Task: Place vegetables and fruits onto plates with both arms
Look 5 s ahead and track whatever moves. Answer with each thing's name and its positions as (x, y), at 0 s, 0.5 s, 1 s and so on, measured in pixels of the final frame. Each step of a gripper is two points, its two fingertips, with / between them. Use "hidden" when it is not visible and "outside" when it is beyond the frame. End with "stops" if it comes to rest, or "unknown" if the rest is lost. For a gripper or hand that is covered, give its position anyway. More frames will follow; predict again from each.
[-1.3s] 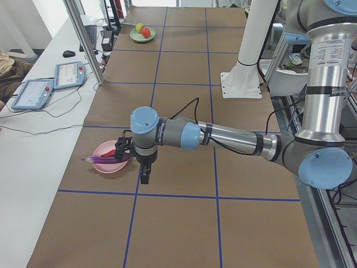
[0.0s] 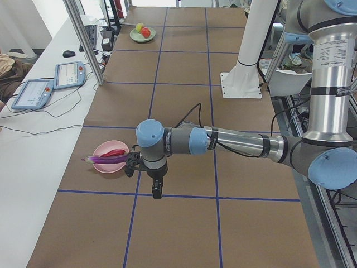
robot's left gripper: (159, 195)/(161, 175) (151, 199)/(155, 178) (143, 193)/(147, 174) (142, 191)/(146, 172) (140, 190)/(144, 170) (138, 185)/(142, 166) (139, 183)/(143, 164) stops
robot's right gripper: (180, 2)/outside (180, 4)/outside (180, 4)/(179, 0) (178, 8)/(177, 3) stops

